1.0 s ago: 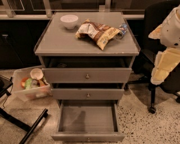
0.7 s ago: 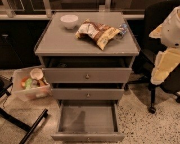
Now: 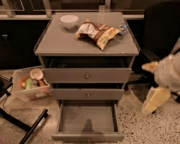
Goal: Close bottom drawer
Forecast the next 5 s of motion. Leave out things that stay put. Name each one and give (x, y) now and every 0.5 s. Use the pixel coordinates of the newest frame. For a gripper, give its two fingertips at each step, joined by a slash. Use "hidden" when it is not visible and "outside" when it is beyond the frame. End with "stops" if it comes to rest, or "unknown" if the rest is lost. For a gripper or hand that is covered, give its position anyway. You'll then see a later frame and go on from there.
white gripper with yellow fingers: (143, 67)/(145, 112) (133, 92)/(133, 131) (131, 98)/(131, 135) (125, 101)/(125, 136) (119, 109)/(117, 140) (114, 115)/(112, 143) (112, 119)/(110, 143) (113, 123)/(111, 143) (113, 127)/(111, 143) (111, 133)/(111, 143) (109, 138)/(110, 141)

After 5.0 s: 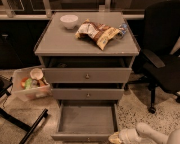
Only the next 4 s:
grey wooden drawer with knob: (88, 120) (88, 119) (88, 118) (88, 117) (88, 114) (88, 111) (88, 107) (88, 106) (88, 104)
white gripper with yellow fingers: (109, 138)/(110, 141) (107, 138)/(109, 141) (107, 138)/(108, 141) (105, 135)/(106, 141) (105, 129)/(104, 143) (106, 125)/(103, 142) (106, 121)/(102, 140) (104, 119)/(100, 131) (102, 115)/(100, 120)

